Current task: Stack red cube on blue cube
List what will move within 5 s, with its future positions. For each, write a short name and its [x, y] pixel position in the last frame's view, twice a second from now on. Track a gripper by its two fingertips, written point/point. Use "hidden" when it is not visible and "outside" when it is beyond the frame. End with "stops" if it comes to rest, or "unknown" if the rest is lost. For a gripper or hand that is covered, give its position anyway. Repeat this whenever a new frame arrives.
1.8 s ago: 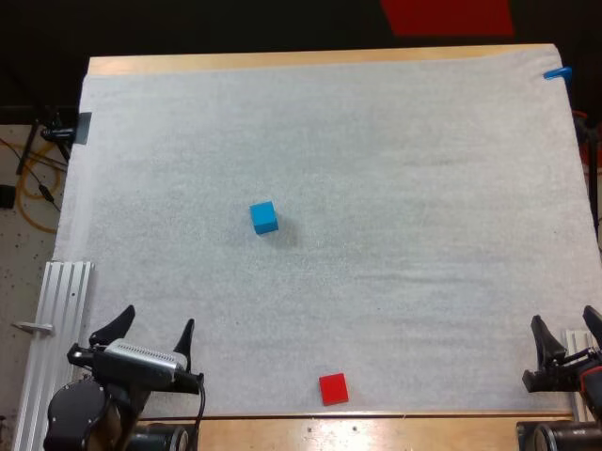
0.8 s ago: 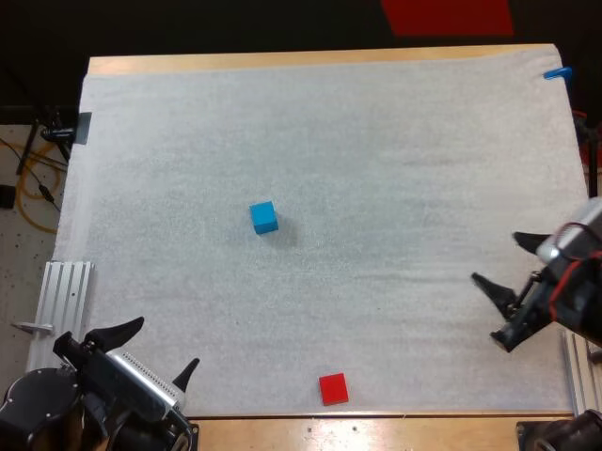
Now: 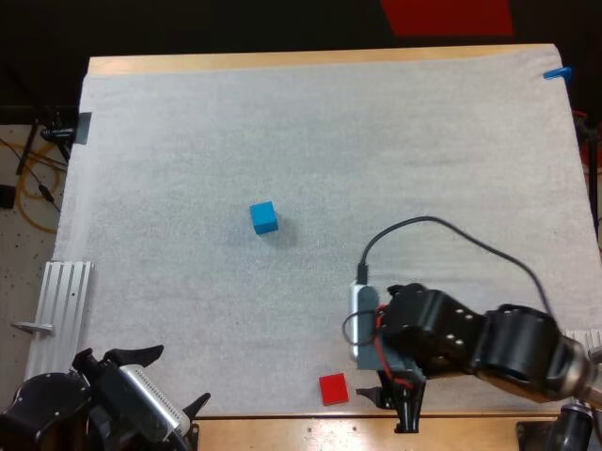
robot's left gripper: [160, 356]/[205, 392] [162, 359]/[206, 397] [162, 359]/[206, 397] [162, 359]/[206, 398] [162, 359]/[206, 398] [162, 359]/[206, 398] [162, 359]/[207, 397] [148, 318]/[201, 347] [162, 285]/[214, 310] stops
robot's right gripper: [363, 384]/[349, 334] [342, 389]/[326, 343] [342, 405]/[323, 363] [331, 406]/[313, 366] [332, 408]/[314, 371] [329, 390]/[317, 364] [301, 335]/[296, 306] [262, 265]/[263, 236] [251, 217]/[258, 190] [237, 216]/[244, 191] [254, 207]/[262, 183]

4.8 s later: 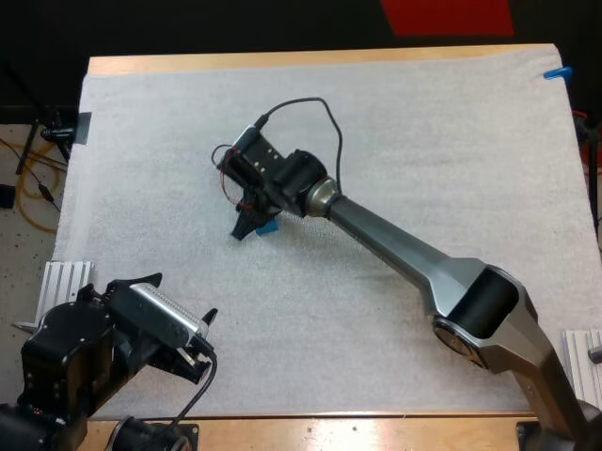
robot's left gripper: [162, 283]/[214, 308] [162, 283]/[214, 308] [162, 283]/[214, 308] [162, 283]/[214, 308] [163, 255]/[217, 282] [128, 164]/[183, 176] [121, 157]/[176, 168] [120, 178]/[177, 190] [125, 256]/[184, 274] [138, 319]/[194, 336] [148, 318]/[200, 332]
robot's right gripper: [247, 207]/[255, 183] [250, 211]/[258, 188] [248, 214]/[258, 186] [247, 214]/[258, 183] [252, 160]/[271, 129] [380, 58]/[411, 34] [506, 74]/[548, 56] [550, 156]/[600, 141] [557, 242]/outside [562, 313]/outside [559, 320]/outside

